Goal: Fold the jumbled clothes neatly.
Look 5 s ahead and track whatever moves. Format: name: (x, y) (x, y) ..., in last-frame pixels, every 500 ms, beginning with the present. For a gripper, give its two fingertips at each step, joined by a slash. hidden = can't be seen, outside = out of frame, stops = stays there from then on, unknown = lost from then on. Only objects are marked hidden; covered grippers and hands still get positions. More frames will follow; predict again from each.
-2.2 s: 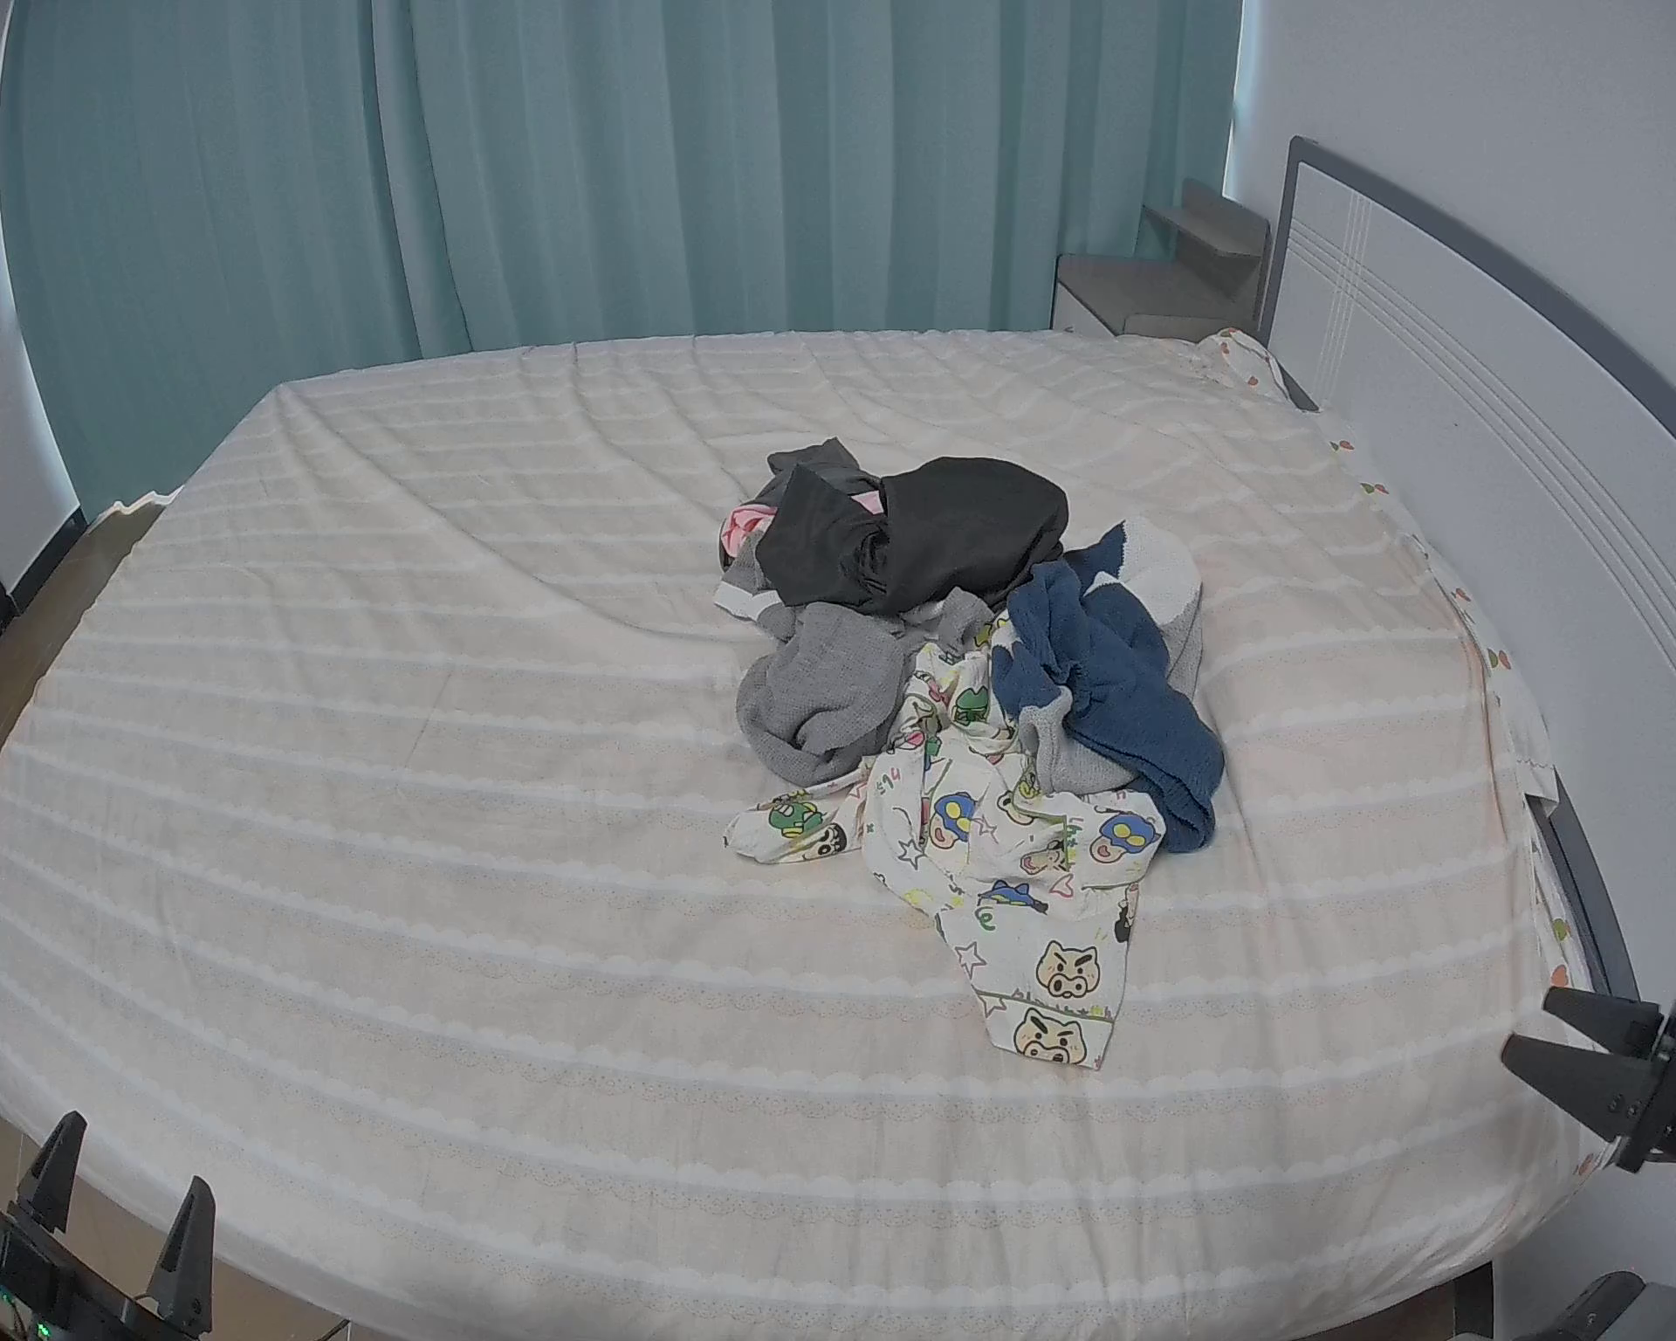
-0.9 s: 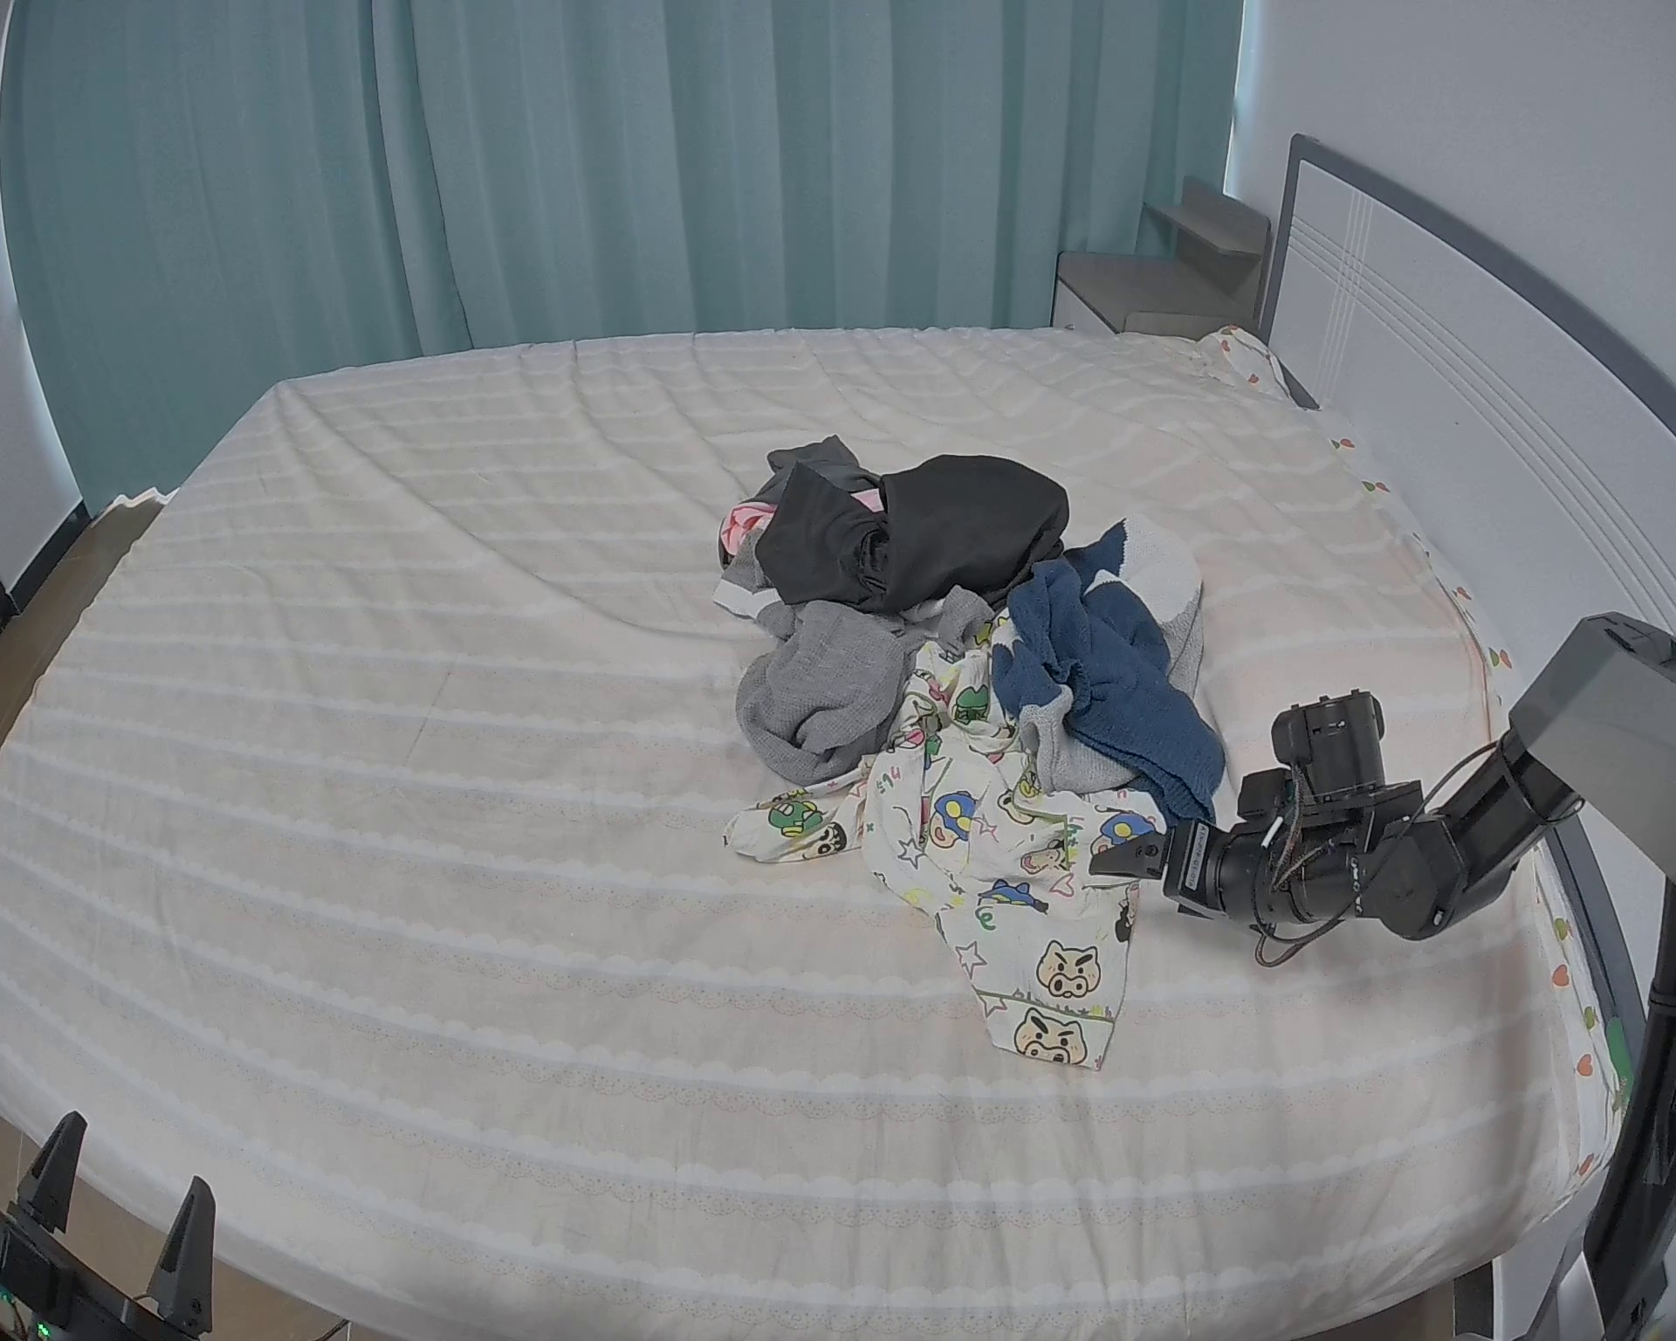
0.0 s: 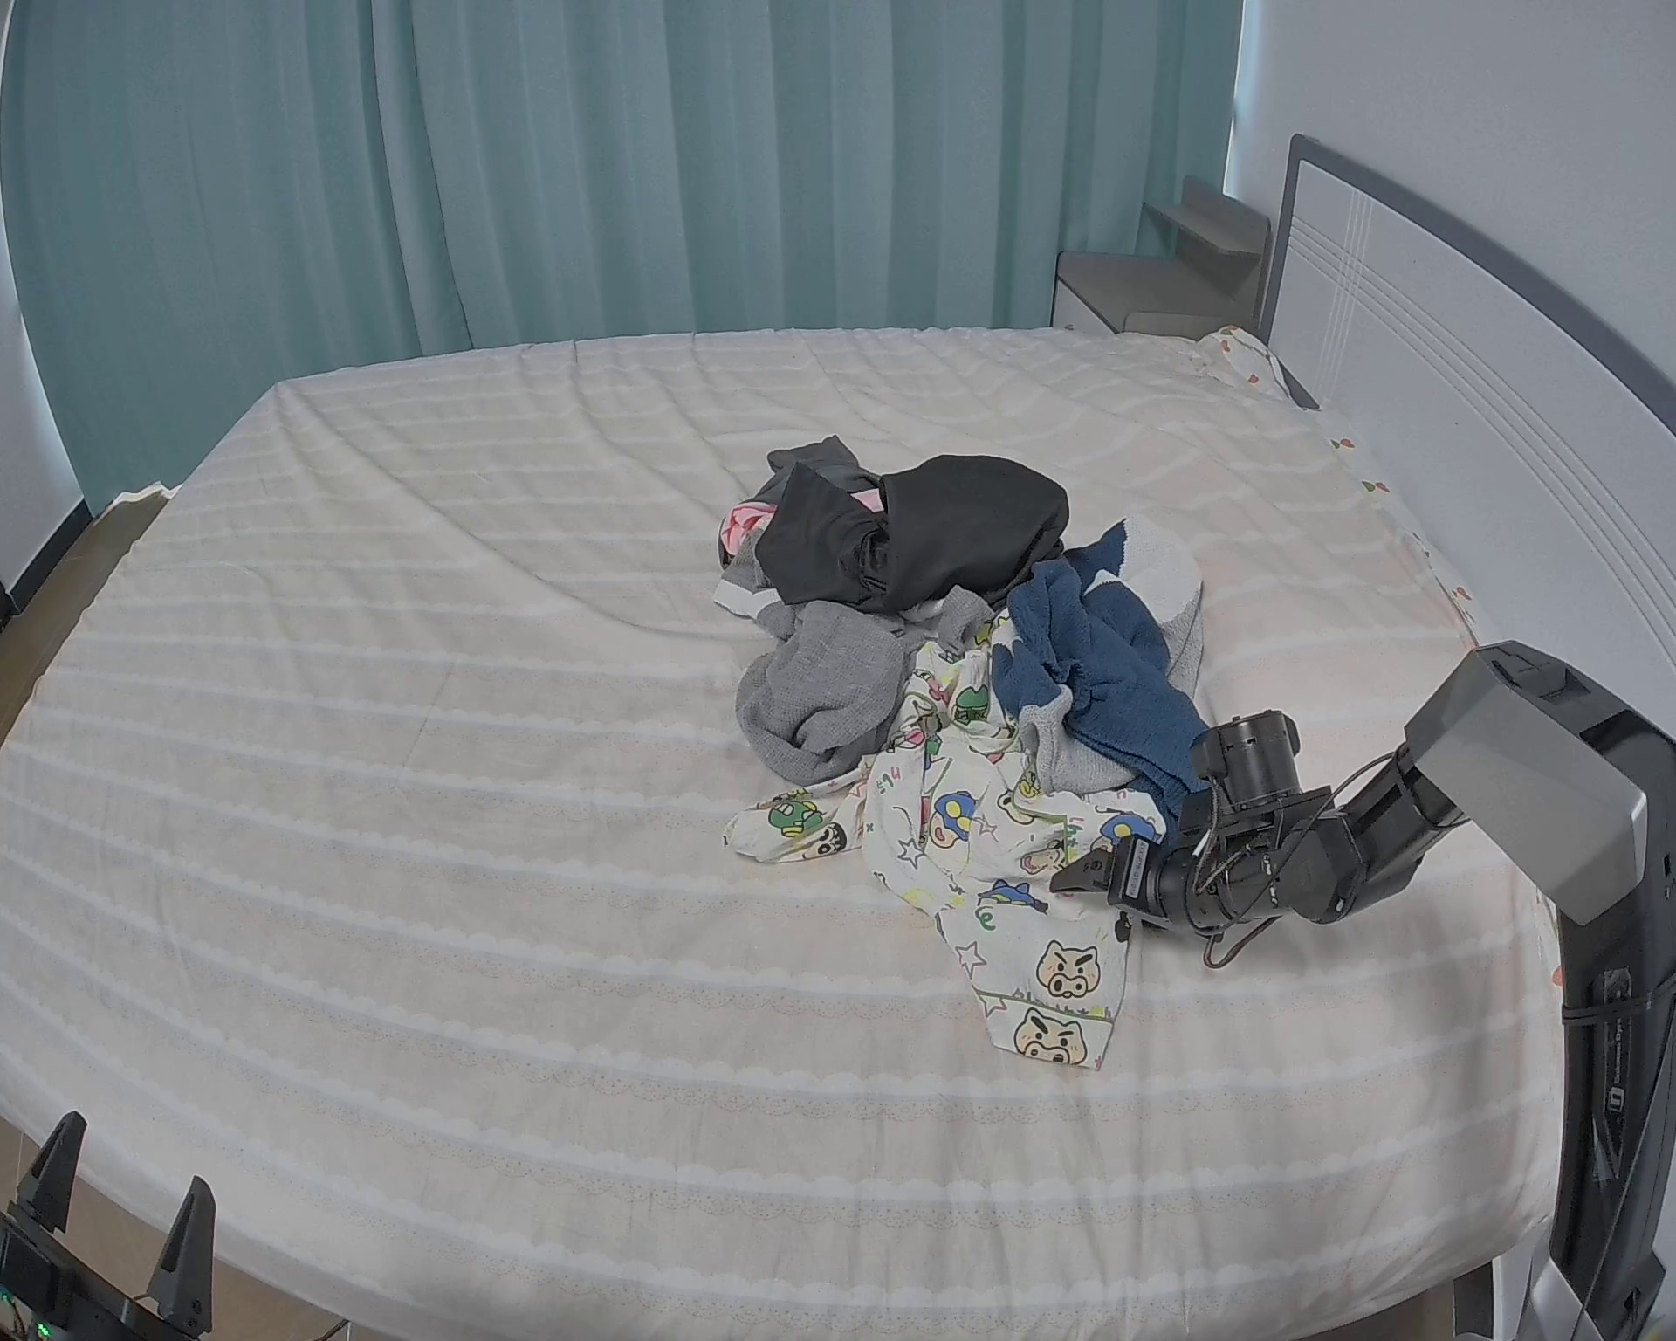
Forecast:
white cartoon-print pajama shirt: (979, 849) (979, 849) (979, 849) (977, 849) (977, 849) (981, 859) (974, 870) (965, 881) (915, 841) (849, 764) (800, 697)
robot's left gripper: (79, 1126)/(195, 1190) (79, 1126)/(195, 1190) (79, 1126)/(195, 1190) (79, 1126)/(195, 1190) (79, 1125)/(195, 1190) (78, 1125)/(195, 1190) (79, 1121)/(196, 1191) (47, 987)/(154, 1164) (338, 1104)/(440, 1274) (471, 1120)/(558, 1269) (538, 1161)/(622, 1306)
robot's right gripper: (1052, 873)/(1138, 909) (994, 855)/(1084, 896) (990, 869)/(1080, 912) (952, 891)/(1046, 931) (986, 920)/(992, 922) (1007, 940)/(1012, 941) (1011, 938)/(1016, 939) (996, 897)/(1001, 897) (872, 637)/(878, 640) (818, 418)/(826, 424) (731, 271)/(740, 280)

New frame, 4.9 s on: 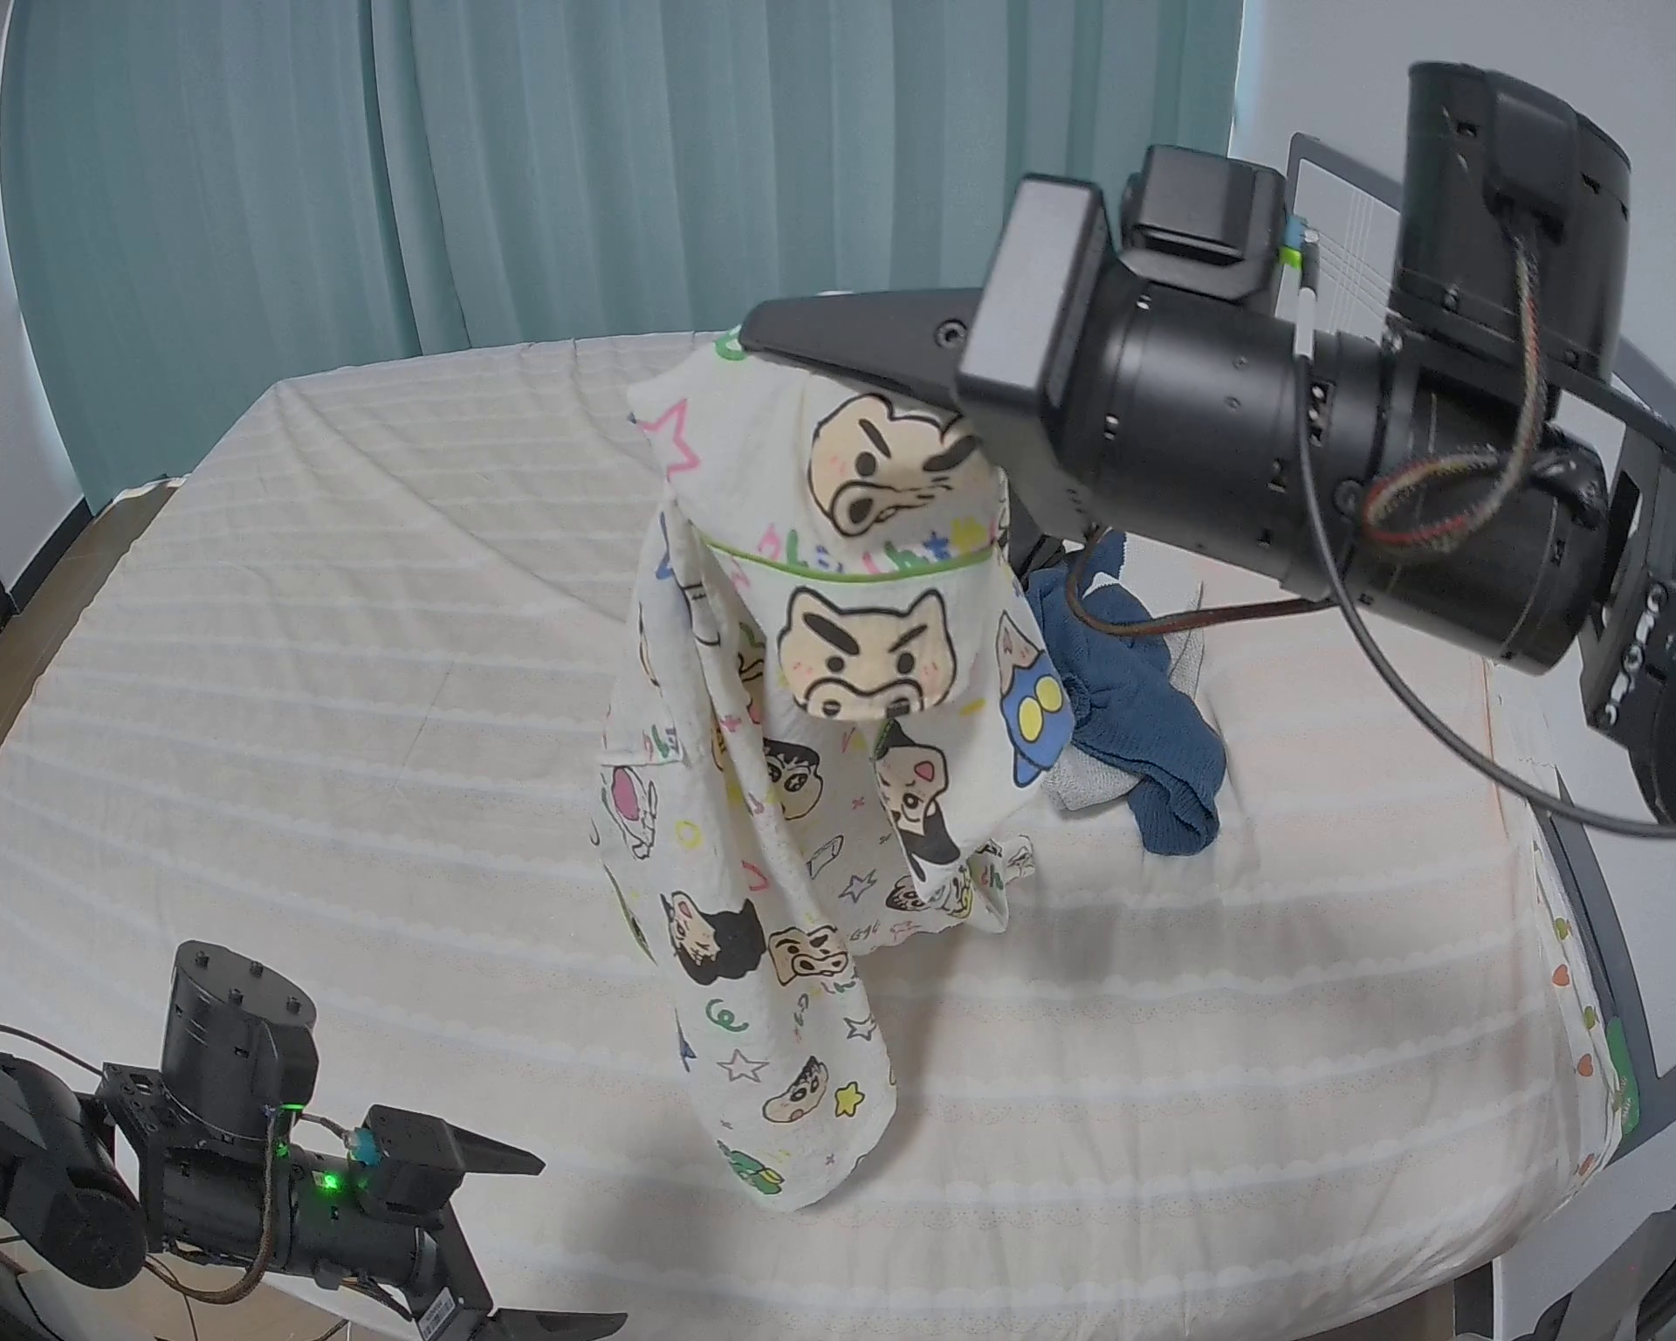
white cartoon-print pajama shirt: (807, 699) (774, 688) (761, 695) (753, 699) (736, 688) (726, 681) (723, 681) (727, 681) (775, 707) (927, 765) (974, 765)
robot's left gripper: (536, 1169)/(615, 1317) (608, 1133)/(715, 1267) (668, 1074)/(821, 1155) (706, 1026)/(866, 1066) (694, 986)/(854, 998) (641, 949)/(799, 953) (616, 936)/(773, 939) (624, 933)/(695, 936) (634, 976)/(641, 977) (650, 1034)/(657, 1035) (492, 914)/(499, 914)
robot's right gripper: (749, 278)/(758, 286) (690, 231)/(699, 240) (668, 250)/(678, 258) (658, 271)/(668, 279) (601, 235)/(612, 244) (601, 278)/(612, 287) (603, 290)/(616, 301) (618, 282)/(630, 293) (702, 298)/(712, 308) (980, 380)/(987, 387) (1217, 362)/(1222, 369)

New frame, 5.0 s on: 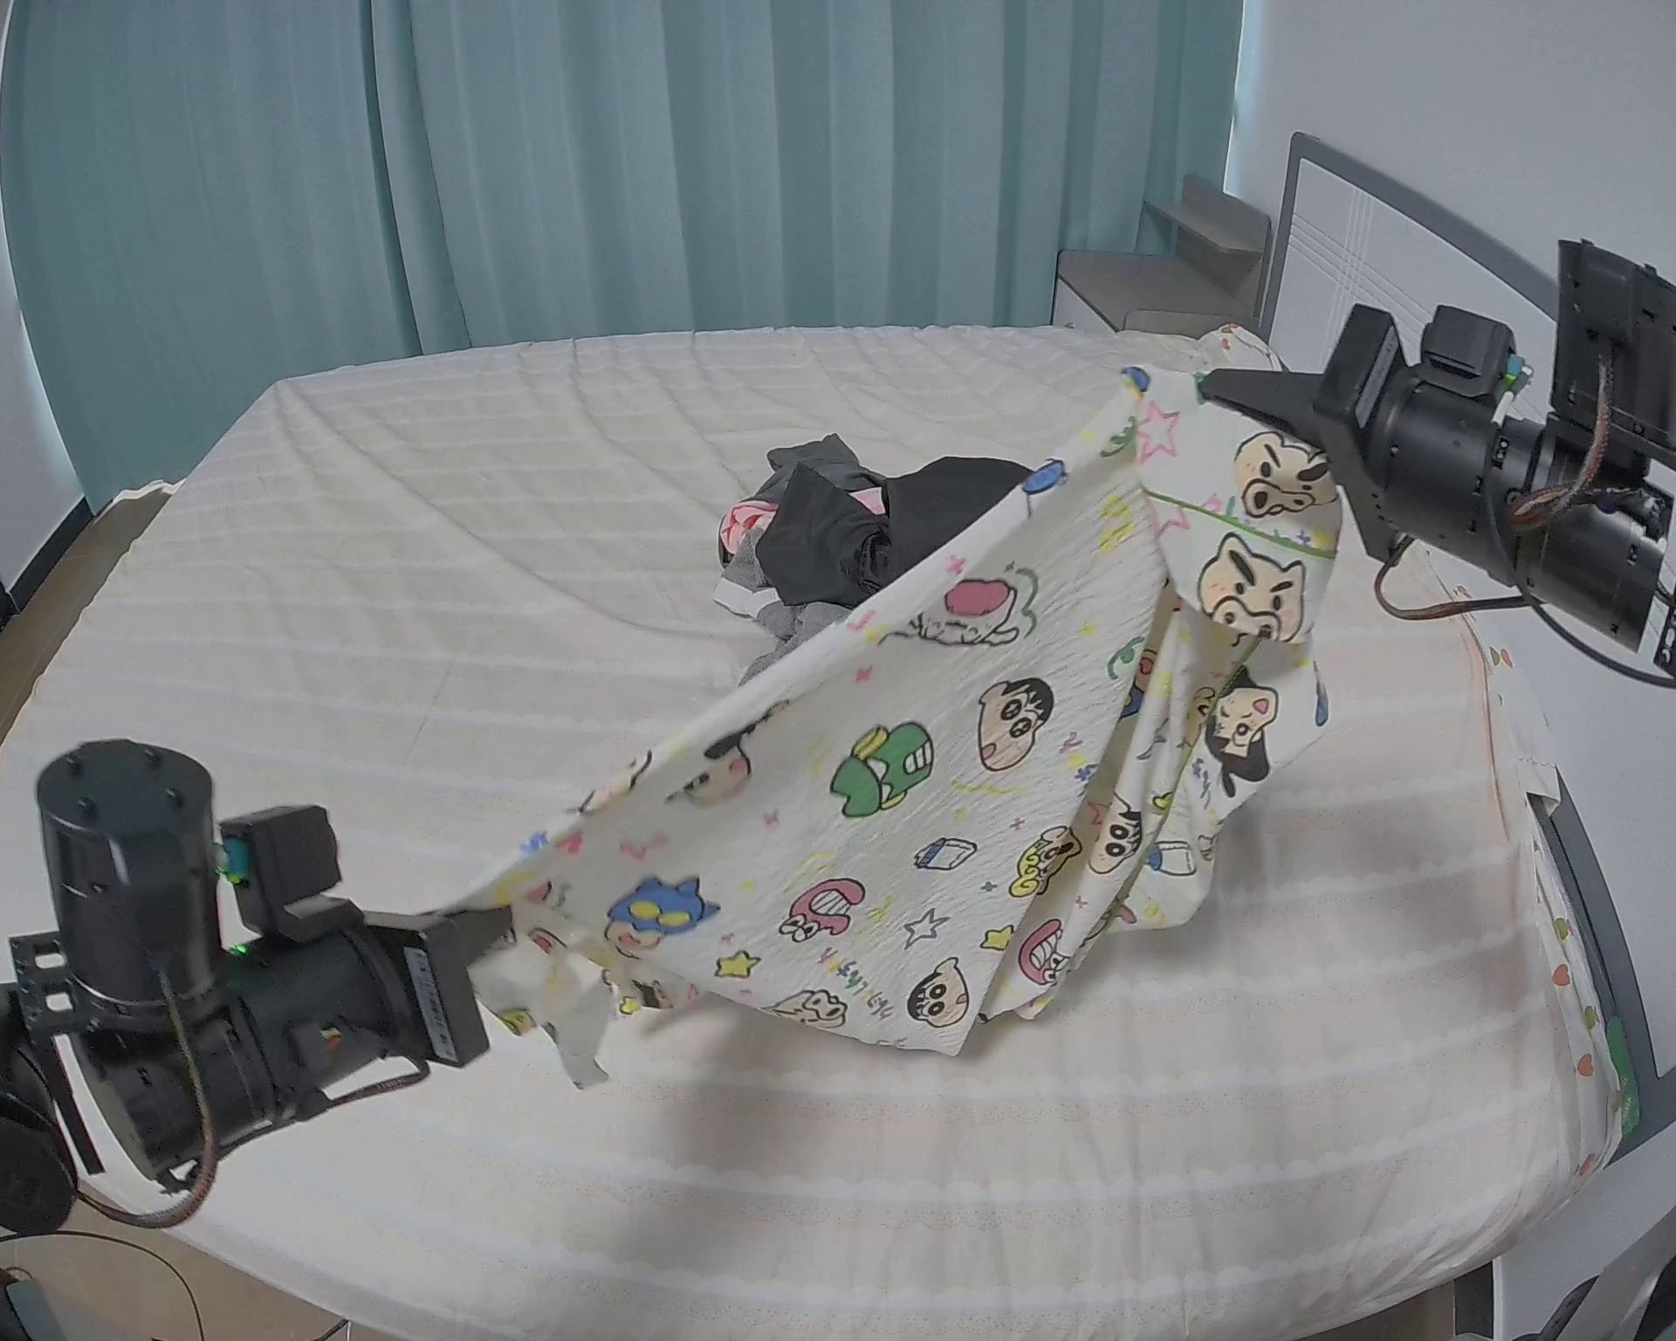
white cartoon-print pajama shirt: (974, 765) (924, 657) (874, 549) (857, 512) (863, 522) (860, 557) (854, 542) (854, 524) (846, 539) (843, 528) (841, 526)
robot's left gripper: (492, 914)/(499, 914) (346, 577)/(353, 575) (252, 337)/(258, 334) (232, 304)/(238, 301) (229, 330)/(235, 327) (228, 337)/(234, 334) (221, 341)/(227, 338) (201, 342)/(206, 339) (187, 340)/(193, 337) stops
robot's right gripper: (1217, 362)/(1222, 369) (1314, 262)/(1317, 270) (1348, 183)/(1351, 191) (1385, 198)/(1388, 206) (1397, 195)/(1400, 203) stops

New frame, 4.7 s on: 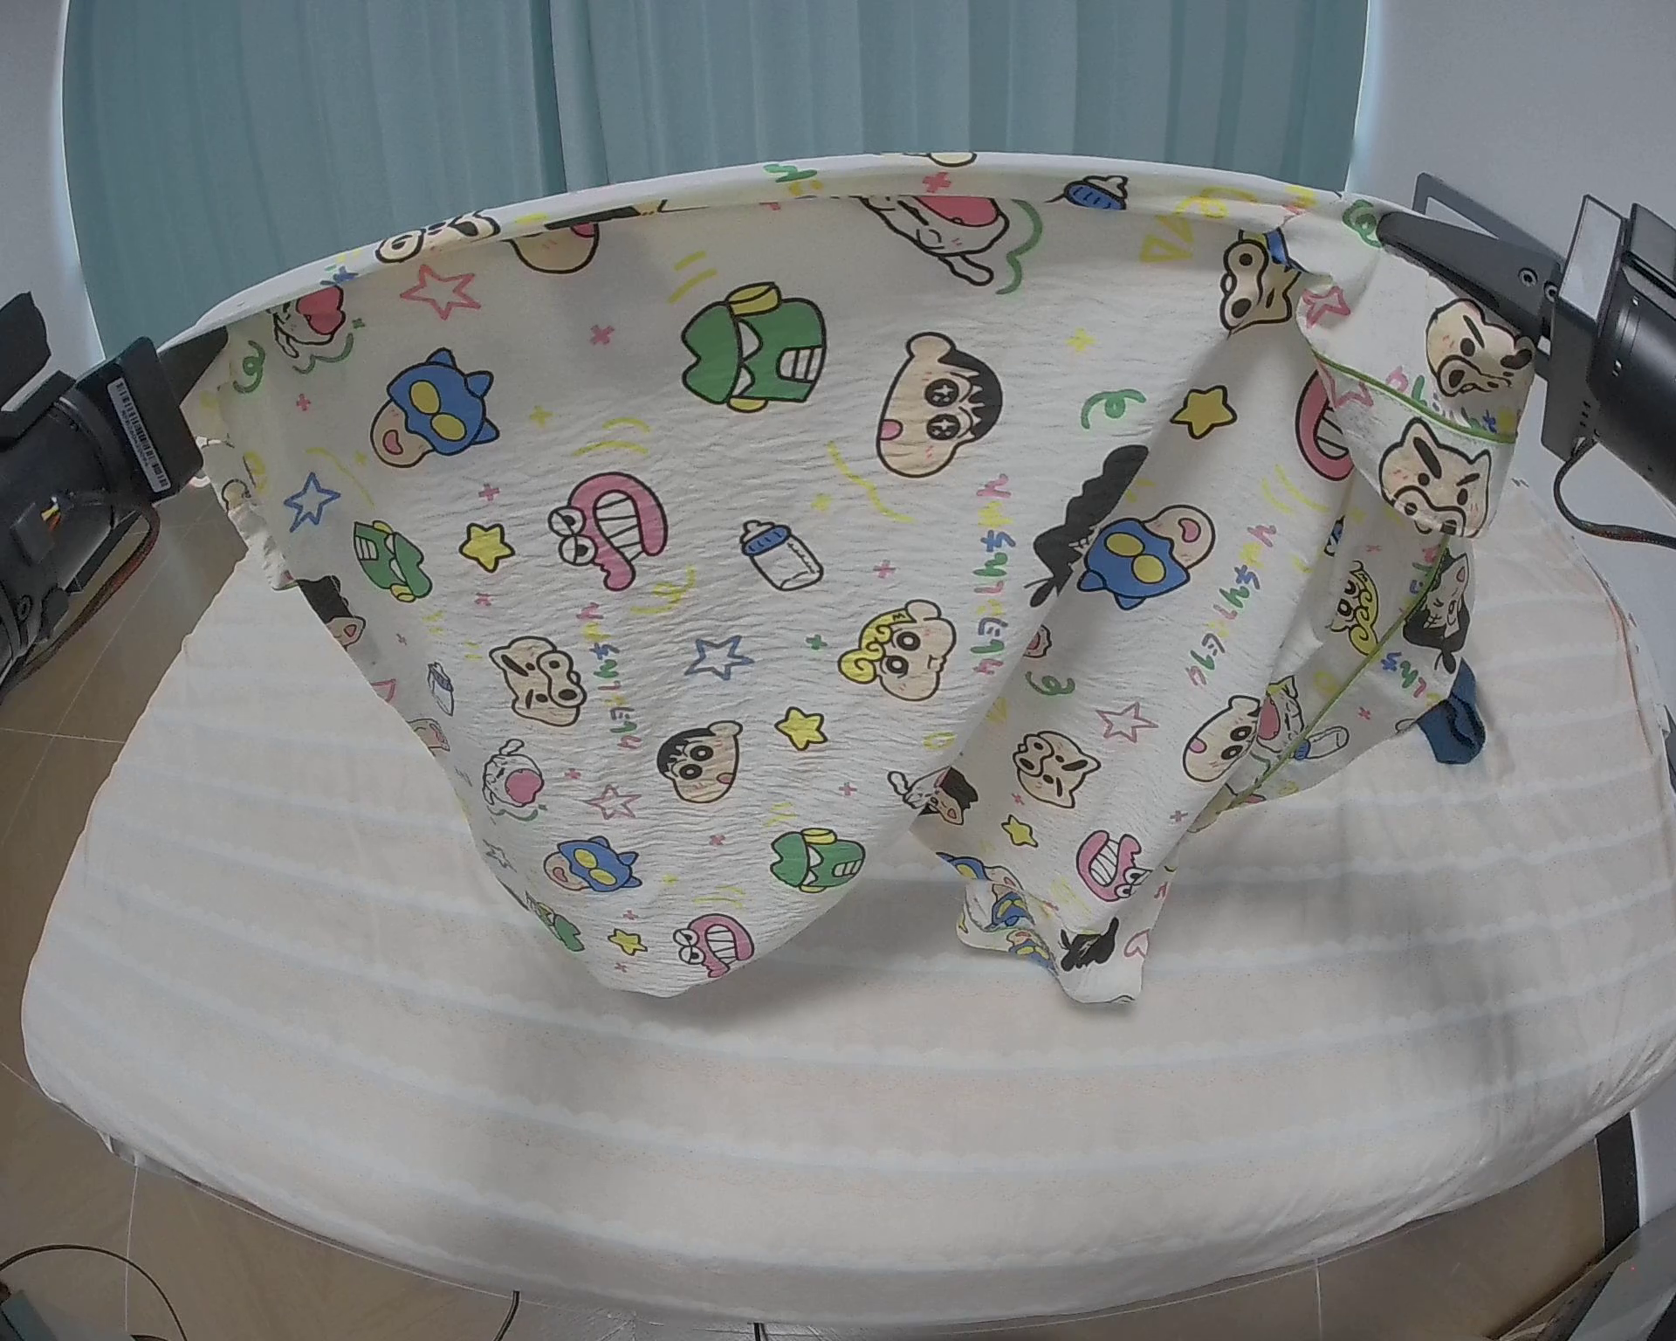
white cartoon-print pajama shirt: (843, 524) (839, 528) (835, 526) (826, 529) (830, 511) (840, 408) (900, 471) (993, 625) (1031, 729) (1034, 821) (1037, 914)
robot's left gripper: (185, 338)/(191, 334) (184, 341)/(189, 338) (183, 342)/(189, 339) (187, 344)/(192, 341) (222, 352)/(229, 349) (293, 191)/(300, 188) (439, 419)/(444, 417) (463, 663)/(467, 661) (428, 777)/(434, 775) (383, 866)/(390, 863) (325, 833)/(330, 831)
robot's right gripper: (1400, 202)/(1403, 211) (1396, 204)/(1398, 212) (1394, 189)/(1396, 197) (1373, 196)/(1376, 204) (1326, 183)/(1329, 191) (1254, 70)/(1258, 77) (1163, 194)/(1167, 198) (1140, 349)/(1144, 352) (1164, 536)/(1169, 538) (1184, 946)/(1188, 944) (1205, 1213)/(1209, 1209)

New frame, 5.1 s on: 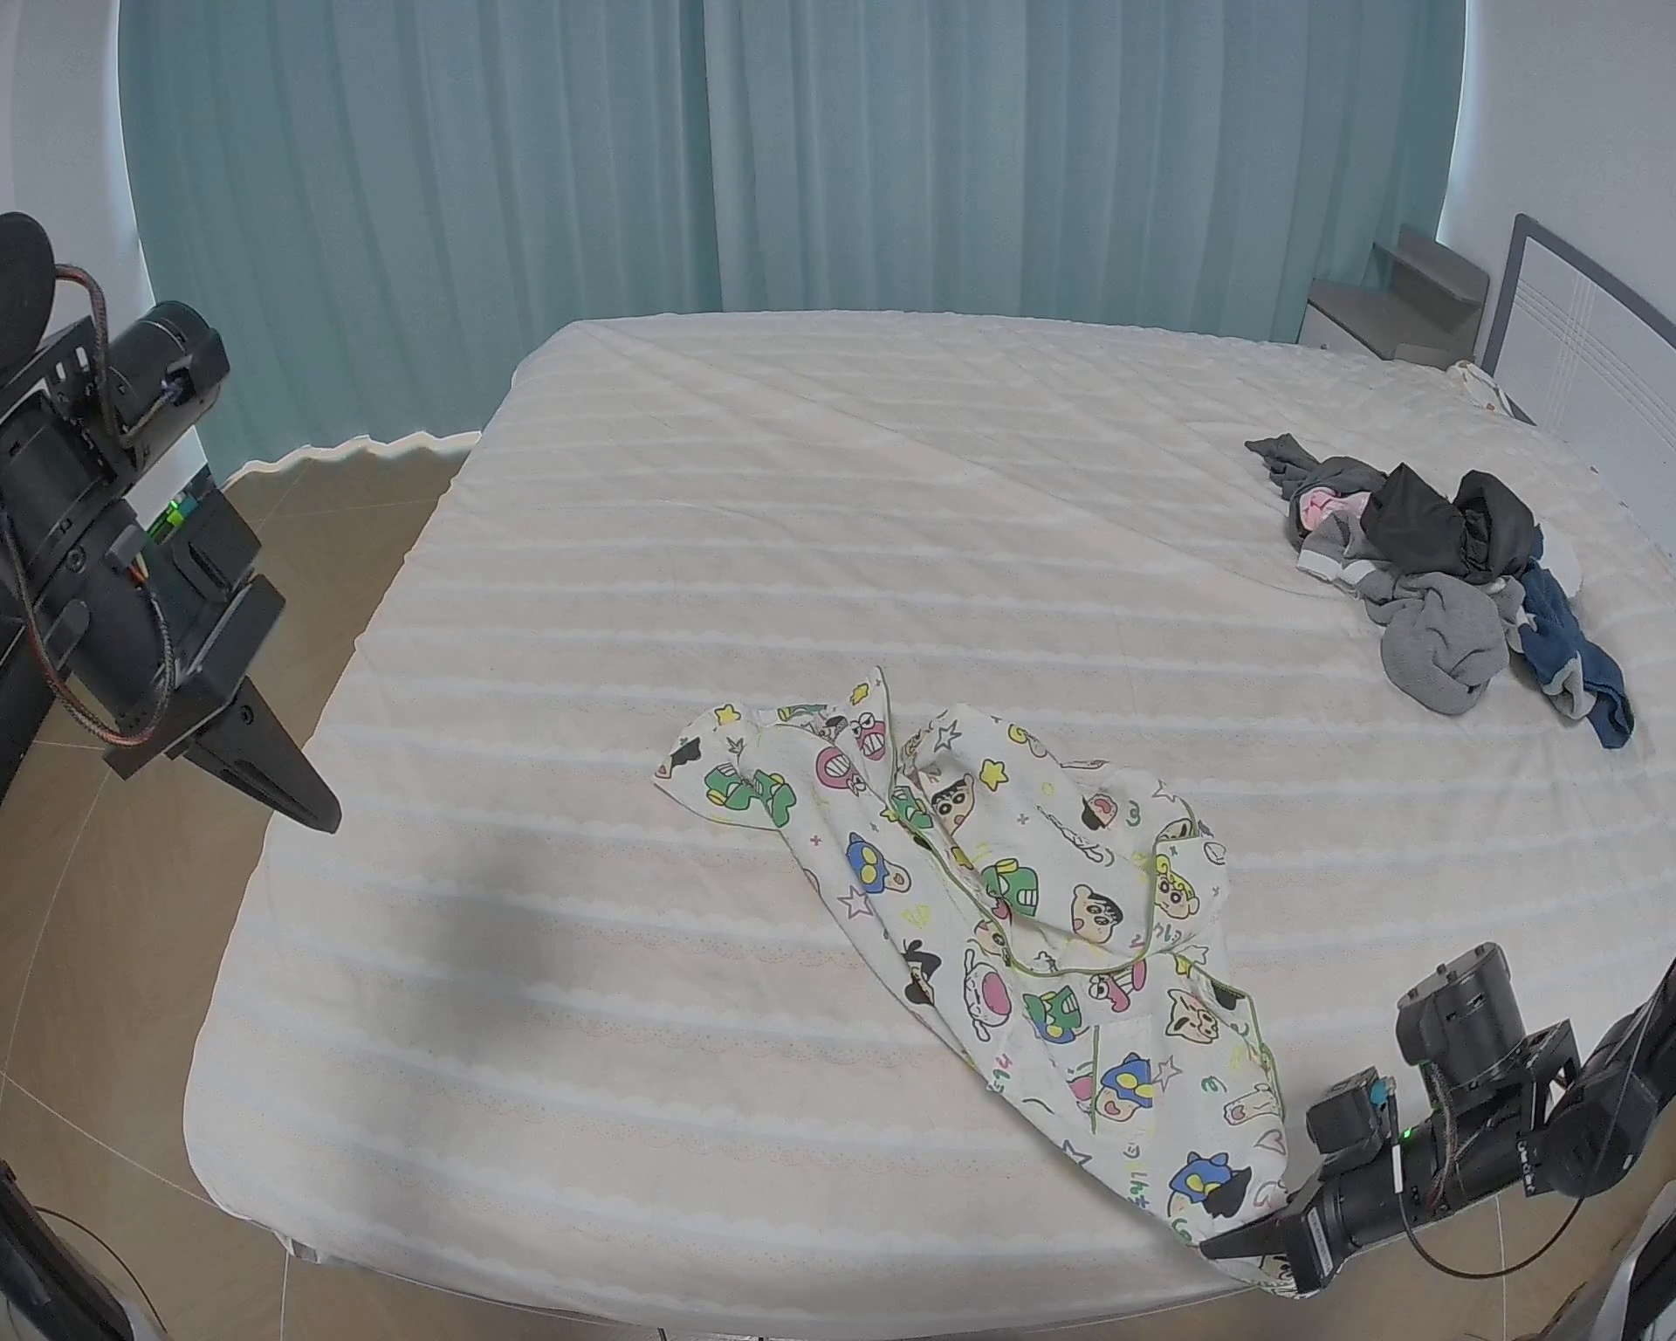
robot's left gripper: (311, 823)/(317, 820) (298, 917)/(303, 917) (410, 849)/(415, 848) (599, 728)/(604, 725) (698, 693)/(751, 667) (750, 737)/(864, 695) (719, 848)/(829, 815) (713, 830)/(816, 785) (706, 814)/(800, 755) (713, 857)/(791, 803) (752, 813)/(759, 808)
robot's right gripper: (1201, 1232)/(1206, 1227) (1155, 1303)/(1232, 1221) (1204, 1129)/(1289, 1069) (1295, 1104)/(1385, 1056) (1316, 1140)/(1405, 1080) (1304, 1194)/(1391, 1110) (1333, 1252)/(1415, 1145) (1339, 1248)/(1420, 1139) (1338, 1252)/(1419, 1143) (1336, 1261)/(1417, 1152) (1337, 1270)/(1418, 1161)

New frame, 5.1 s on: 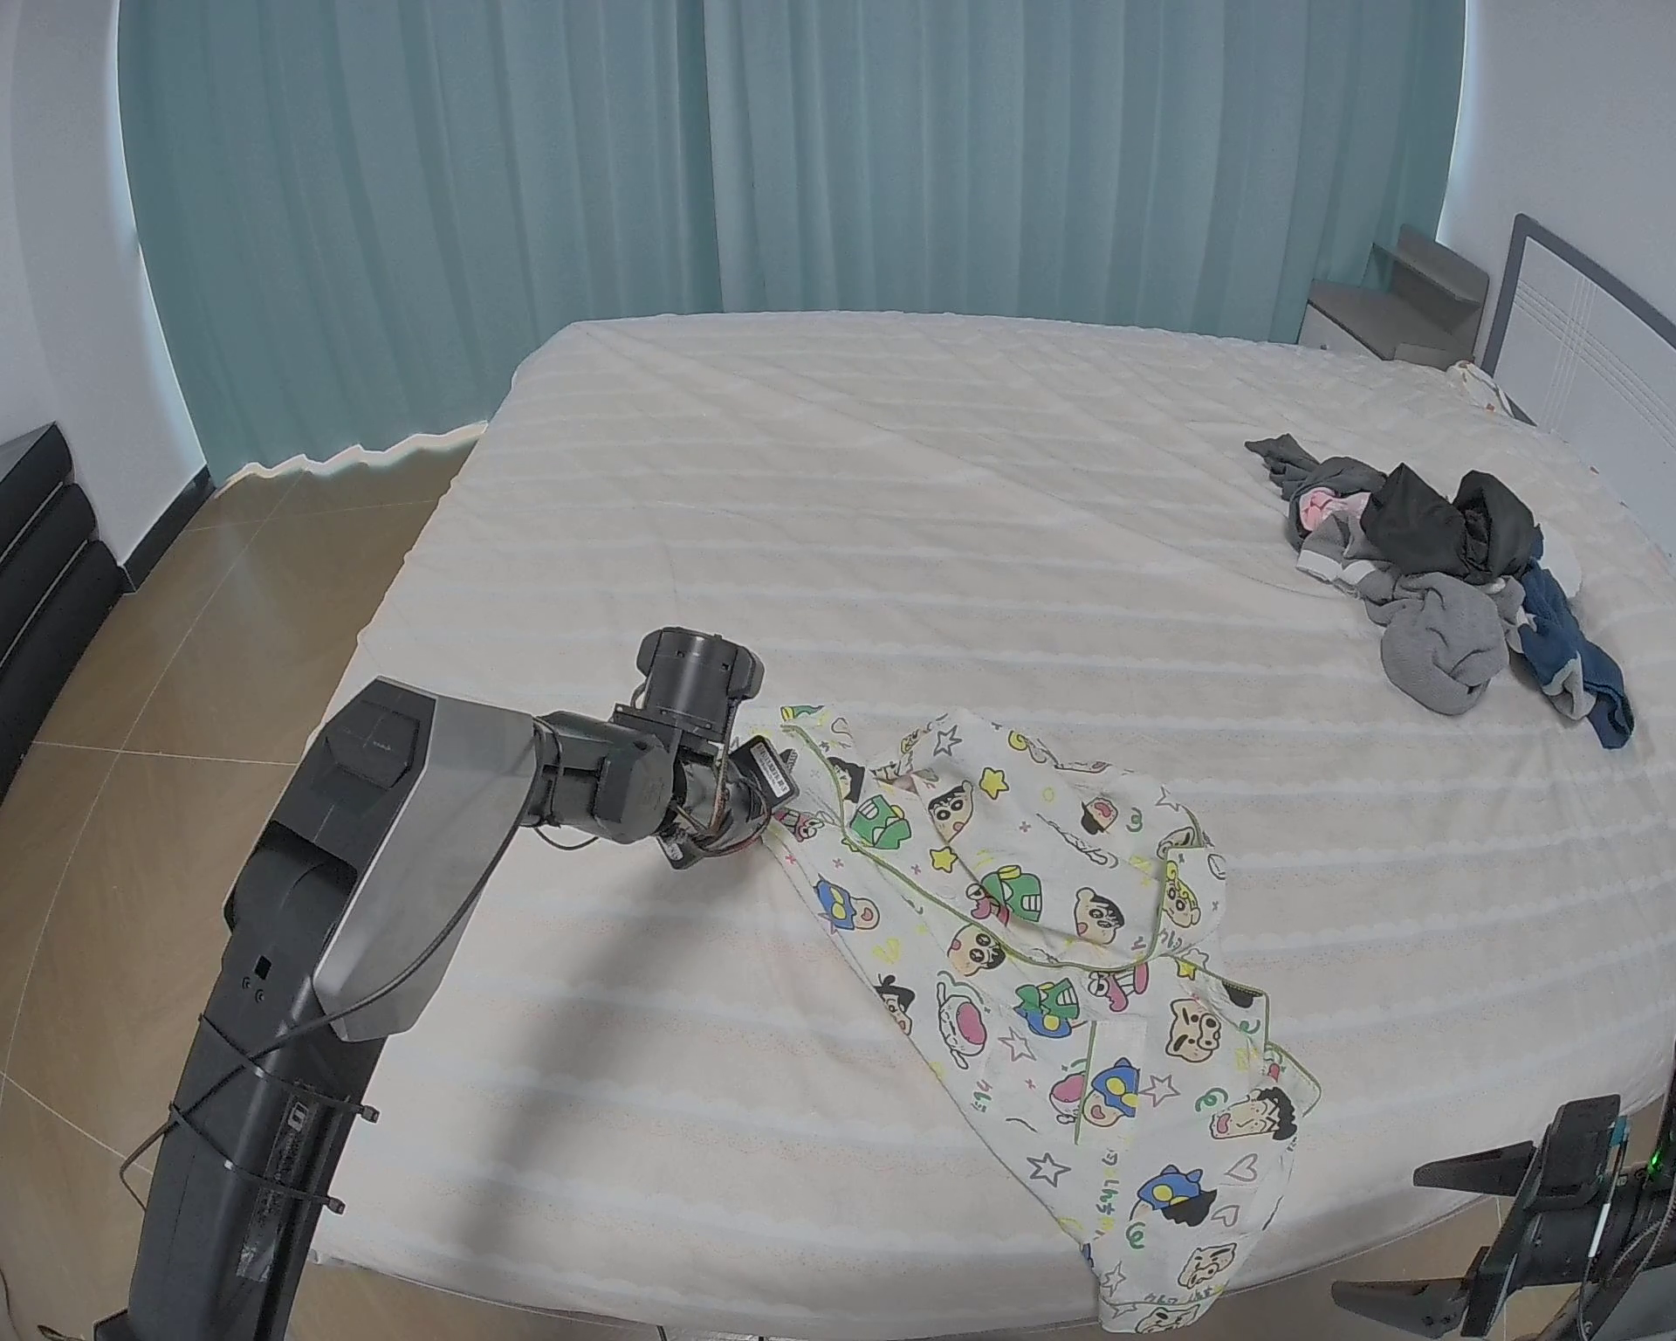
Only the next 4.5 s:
white cartoon-print pajama shirt: (1037, 961) (1034, 961) (1034, 961) (1034, 961) (1032, 961) (1028, 970) (1022, 997) (995, 1001) (938, 1008) (943, 1035)
robot's left gripper: (748, 803)/(755, 798) (697, 850)/(704, 847) (687, 802)/(694, 799) (646, 821)/(750, 770) (686, 817)/(745, 783) (658, 809)/(664, 806) (593, 903)/(599, 901) (570, 775)/(578, 773) (551, 809)/(558, 807) (506, 1005)/(513, 1004)
robot's right gripper: (1338, 1271)/(1419, 1162) (1343, 1278)/(1423, 1169) (1352, 1290)/(1432, 1179) (1353, 1289)/(1434, 1179) (1353, 1290)/(1433, 1179) (1354, 1293)/(1434, 1182) (1360, 1308)/(1441, 1196) (1370, 1293)/(1449, 1178) (1370, 1292)/(1449, 1176) (1369, 1258)/(1442, 1158)

